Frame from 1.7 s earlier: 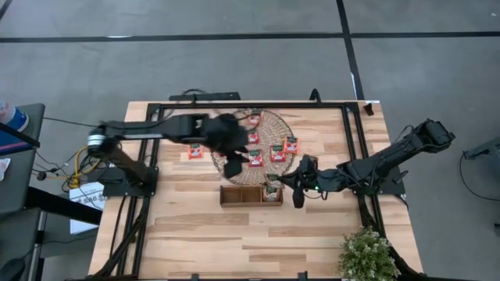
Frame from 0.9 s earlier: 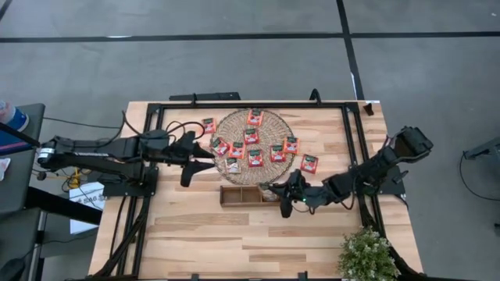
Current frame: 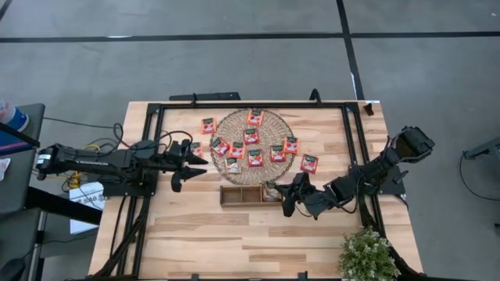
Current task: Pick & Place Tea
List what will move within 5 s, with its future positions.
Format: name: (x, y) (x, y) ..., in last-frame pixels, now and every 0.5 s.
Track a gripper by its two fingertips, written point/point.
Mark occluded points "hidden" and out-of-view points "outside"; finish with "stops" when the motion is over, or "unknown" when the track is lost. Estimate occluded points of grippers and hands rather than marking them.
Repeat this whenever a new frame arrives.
robot's left gripper: (208, 163)/(207, 170) (206, 163)/(204, 170) (206, 163)/(204, 171) (206, 164)/(204, 171) (206, 164)/(204, 171) (206, 164)/(204, 171) (206, 164)/(204, 170) (208, 157)/(208, 162) (219, 160)/(222, 166) (228, 152)/(231, 158) (225, 153)/(228, 159)
robot's right gripper: (275, 187)/(275, 187) (274, 186)/(274, 186) (272, 185)/(272, 185) (272, 183)/(272, 183) (271, 183)/(273, 182) (267, 181)/(268, 178) (268, 156)/(269, 154) (279, 154)/(280, 152) (295, 155)/(297, 153) (302, 151)/(304, 149) (304, 143)/(306, 141)

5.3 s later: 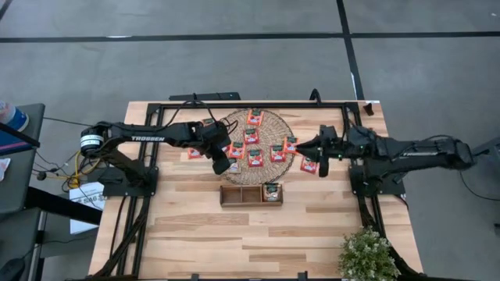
beige tea bag: (232, 165) (232, 165) (232, 165) (232, 165) (232, 165) hidden hidden hidden hidden hidden (237, 150)
robot's left gripper: (226, 155)/(228, 161) (226, 158)/(229, 163) (227, 156)/(230, 161) (225, 155)/(229, 160) (227, 154)/(230, 160) (227, 154)/(230, 160) (226, 158)/(229, 163) (229, 157)/(231, 161) (230, 158)/(230, 159) (231, 156)/(231, 156) (229, 148)/(229, 148)

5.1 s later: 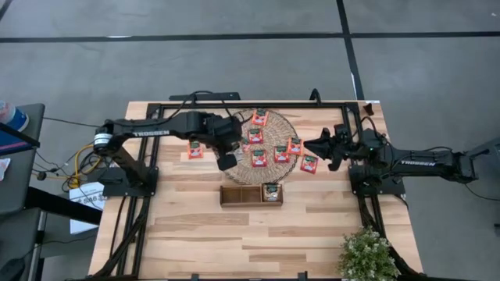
beige tea bag: (237, 150) (247, 148) (257, 145) (256, 143) (255, 141) (255, 140) (256, 139) (256, 138) (256, 137) (257, 136) (260, 144)
robot's left gripper: (231, 147)/(231, 147) (245, 143)/(245, 143) (250, 140)/(250, 140) (246, 139)/(246, 139) (245, 136)/(245, 136) (245, 136)/(245, 136) (247, 137)/(247, 137) (247, 137)/(247, 137) (246, 134)/(246, 136) (236, 133)/(237, 142) (208, 145)/(212, 154)
robot's right gripper: (304, 144)/(303, 142) (299, 134)/(299, 133) (286, 145)/(285, 143) (264, 142)/(265, 135) (254, 140)/(256, 132) (253, 140)/(254, 133) (253, 136)/(254, 132) (253, 136)/(253, 135) (253, 134)/(253, 134) (254, 132)/(254, 132) (266, 141)/(266, 141)

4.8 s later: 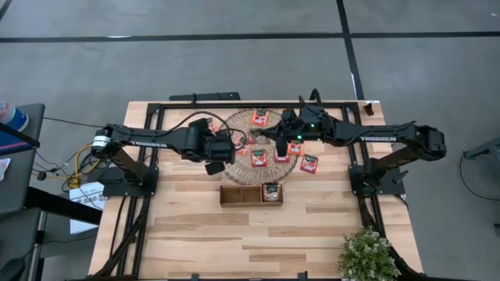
beige tea bag: (257, 135) (265, 158) (270, 173) (274, 186) (271, 187) stops
robot's left gripper: (210, 138)/(213, 148) (211, 155)/(215, 163) (203, 150)/(207, 157) (197, 152)/(200, 158) (198, 157)/(200, 164) stops
robot's right gripper: (260, 132)/(260, 132) (269, 156)/(269, 156) (275, 174)/(275, 174) (277, 184)/(277, 184) (272, 188)/(272, 188) (271, 186)/(271, 186) (273, 188)/(273, 188) (273, 187)/(273, 187) (273, 187)/(273, 187) (272, 189)/(274, 185) (273, 186)/(274, 183)

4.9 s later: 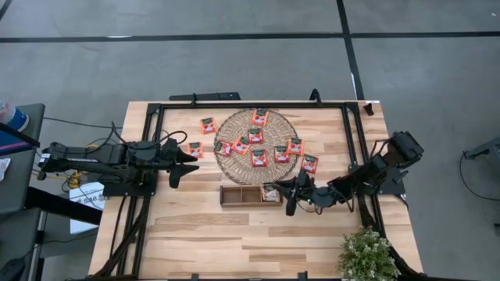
robot's right gripper: (273, 186)/(274, 183) (270, 194)/(270, 194) (272, 202)/(272, 202) (271, 203)/(271, 203) (271, 200)/(271, 200) (272, 198)/(272, 198) (270, 193)/(270, 193) (267, 200)/(267, 200) (265, 199)/(265, 199) (286, 170)/(286, 170) (311, 160)/(311, 160)

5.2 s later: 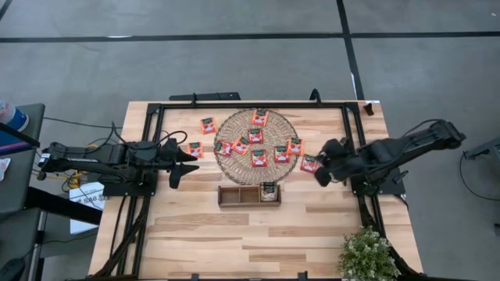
robot's left gripper: (198, 159)/(199, 167) (199, 158)/(200, 165) (199, 158)/(201, 164) (201, 156)/(204, 162) (203, 158)/(207, 164) (203, 157)/(207, 163) (203, 157)/(206, 163) (203, 157)/(206, 163) (203, 157)/(206, 163) (204, 157)/(207, 163) (210, 154)/(212, 160)
robot's right gripper: (315, 158)/(315, 158) (319, 158)/(319, 156) (316, 153)/(320, 149) (313, 158)/(317, 154) (310, 156)/(314, 152) (311, 159)/(316, 153) (312, 160)/(315, 157) (312, 160)/(314, 158) (315, 160)/(315, 160) (316, 160)/(316, 160) (311, 160)/(311, 160)

